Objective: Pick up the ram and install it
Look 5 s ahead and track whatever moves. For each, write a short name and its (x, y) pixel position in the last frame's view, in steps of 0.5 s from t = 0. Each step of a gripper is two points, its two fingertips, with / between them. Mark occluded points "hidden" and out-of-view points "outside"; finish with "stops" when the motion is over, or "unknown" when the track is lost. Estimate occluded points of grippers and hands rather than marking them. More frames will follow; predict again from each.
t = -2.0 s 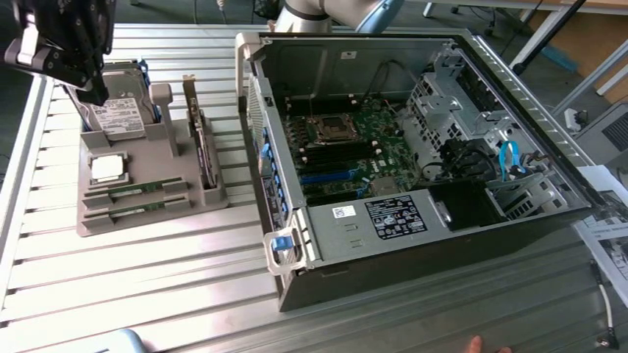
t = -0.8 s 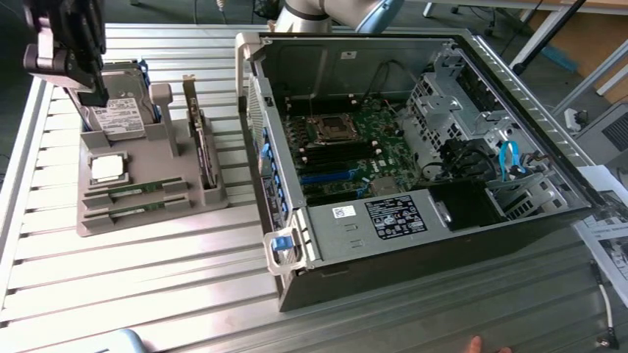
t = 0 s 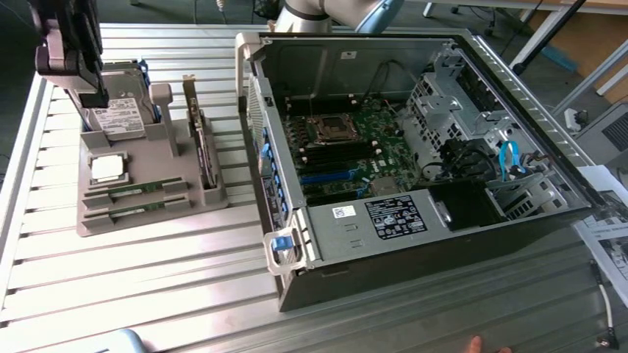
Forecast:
black robot gripper: (95, 107)/(95, 98) (96, 107)/(96, 98) (98, 107)/(98, 98) (99, 107)/(99, 98) (100, 106)/(100, 97) (101, 105)/(100, 96) (102, 104)/(101, 96) (103, 104)/(102, 95) (104, 107)/(103, 98) (106, 111)/(105, 102) (108, 115)/(107, 106)

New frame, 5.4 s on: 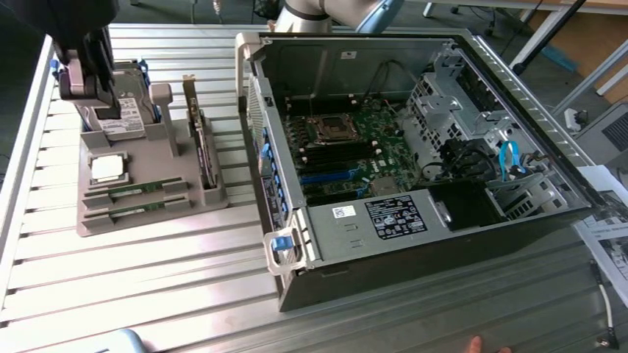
black robot gripper: (109, 119)/(108, 110) (111, 123)/(110, 114) (113, 126)/(112, 118) (115, 130)/(114, 121) (116, 133)/(115, 124) (118, 135)/(117, 126) (118, 137)/(117, 128) (119, 138)/(118, 129) (119, 138)/(118, 129) (119, 142)/(118, 133) (119, 144)/(118, 136)

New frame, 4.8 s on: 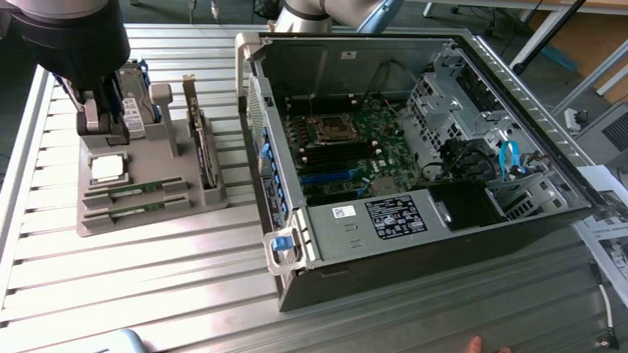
black robot gripper: (119, 144)/(118, 135) (119, 145)/(118, 136) (119, 146)/(118, 137) (119, 146)/(118, 137) (120, 147)/(119, 138) (120, 149)/(119, 140) (121, 151)/(120, 142) (121, 151)/(120, 142) (122, 152)/(121, 143) (123, 155)/(122, 146) (124, 158)/(123, 150)

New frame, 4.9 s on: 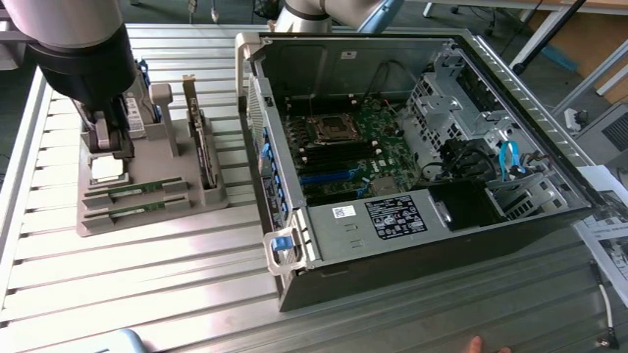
black robot gripper: (124, 158)/(123, 149) (125, 161)/(124, 152) (127, 164)/(126, 155) (128, 166)/(127, 158) (129, 169)/(129, 160) (129, 170)/(129, 161) (129, 170)/(129, 162) stops

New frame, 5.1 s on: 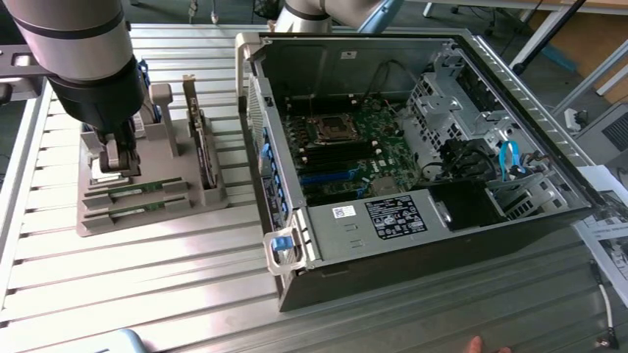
black robot gripper: (130, 176)/(129, 167) (133, 176)/(132, 167) (134, 176)/(133, 167) (134, 178)/(133, 169) (134, 180)/(133, 171) (134, 181)/(133, 173) (134, 184)/(133, 175) (134, 186)/(133, 177) stops

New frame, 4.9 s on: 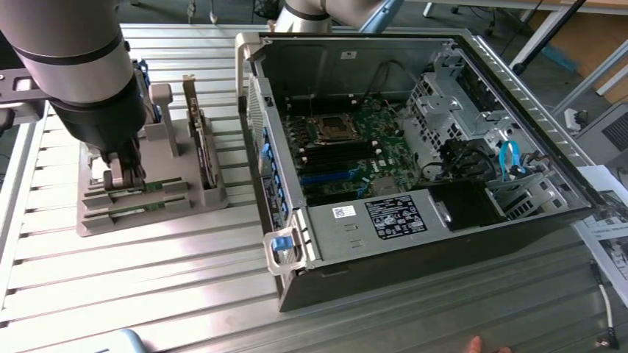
black robot gripper: (136, 189)/(135, 180) (138, 192)/(137, 183) (139, 194)/(138, 185) (140, 197)/(139, 188) (141, 199)/(140, 190) (141, 201)/(140, 192) (142, 203)/(141, 194) stops

